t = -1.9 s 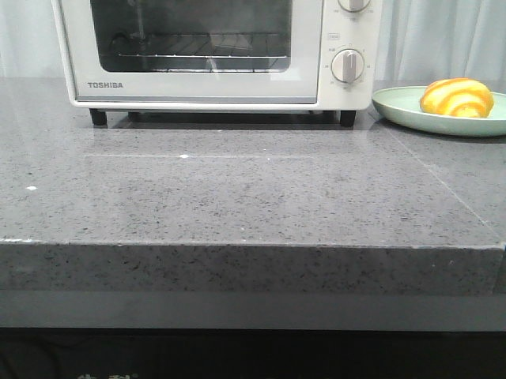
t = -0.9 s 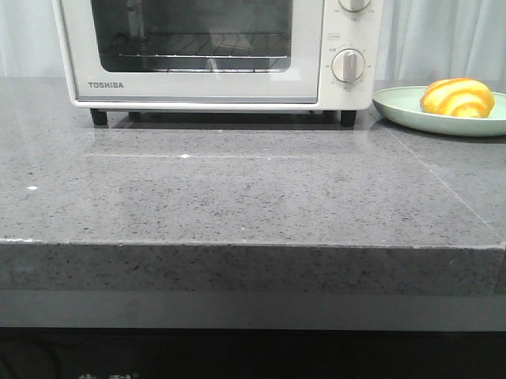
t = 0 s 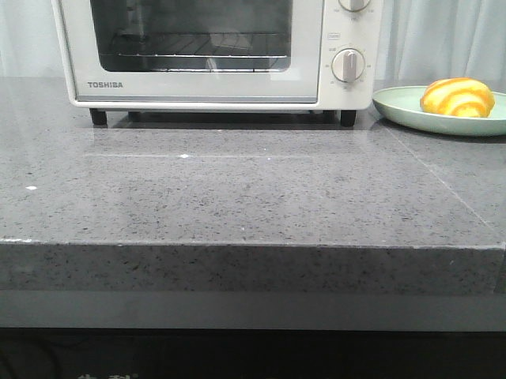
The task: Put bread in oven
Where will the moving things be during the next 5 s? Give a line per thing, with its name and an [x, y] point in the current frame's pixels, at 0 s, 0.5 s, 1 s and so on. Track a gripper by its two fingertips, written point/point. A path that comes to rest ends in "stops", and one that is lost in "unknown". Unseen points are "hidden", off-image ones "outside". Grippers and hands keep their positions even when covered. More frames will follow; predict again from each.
white oven door with glass window: [192, 46] [192, 46] [192, 46] [192, 46] [192, 46] [189, 46] [181, 63] [180, 128] stops
robot's left gripper: outside outside outside outside outside outside [210, 48]/[210, 48] outside outside outside outside
robot's right gripper: outside outside outside outside outside outside outside outside outside [472, 58]/outside [435, 105]/[488, 109]

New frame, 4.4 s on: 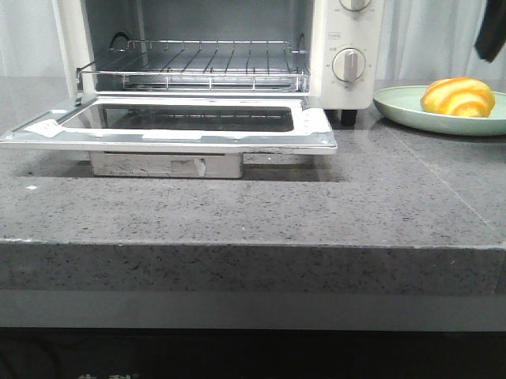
yellow croissant bread: [457, 99] [457, 99] [454, 97] [470, 62] [472, 24] [372, 15] [248, 25] [207, 17] [219, 28] [228, 36] [232, 39]
robot's right gripper: [486, 50]/outside [438, 98]/[493, 102] [439, 116]/[474, 118] [456, 75]/[495, 77] [481, 33]/outside [368, 19]/[418, 32] [176, 51]/[227, 54] [184, 24]/[223, 13] [204, 47]/[238, 30] [197, 55]/[248, 30] [224, 5]/outside

